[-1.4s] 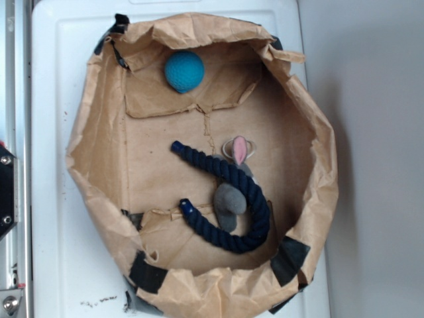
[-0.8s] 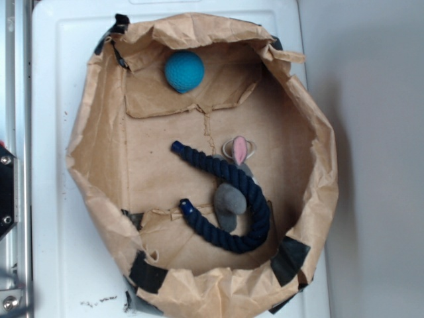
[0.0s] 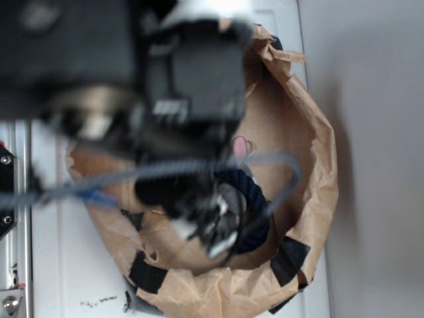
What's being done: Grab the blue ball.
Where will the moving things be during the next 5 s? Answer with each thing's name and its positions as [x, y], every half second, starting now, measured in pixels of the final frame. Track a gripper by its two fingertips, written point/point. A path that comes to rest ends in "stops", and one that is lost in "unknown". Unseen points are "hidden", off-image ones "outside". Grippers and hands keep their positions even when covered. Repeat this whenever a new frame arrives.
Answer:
black robot gripper: [111, 150]/[168, 209] [118, 143]/[173, 200] [138, 138]/[193, 189] [170, 117]/[222, 158] [184, 88]/[231, 121] [181, 79]/[227, 111] [183, 78]/[227, 107] [188, 71]/[230, 94] [188, 72]/[231, 89] [185, 68]/[228, 81] [180, 53]/[223, 68]

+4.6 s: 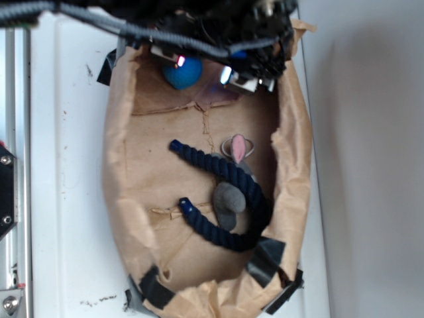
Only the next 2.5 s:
blue ball: [182, 70] [186, 71] [186, 74] [184, 75] [174, 85] [165, 95]
black robot gripper: [181, 61]/[225, 75] [179, 50]/[222, 66] [179, 62]/[216, 74] [180, 67]/[207, 78] [172, 70]/[187, 78] [164, 72]/[168, 78]

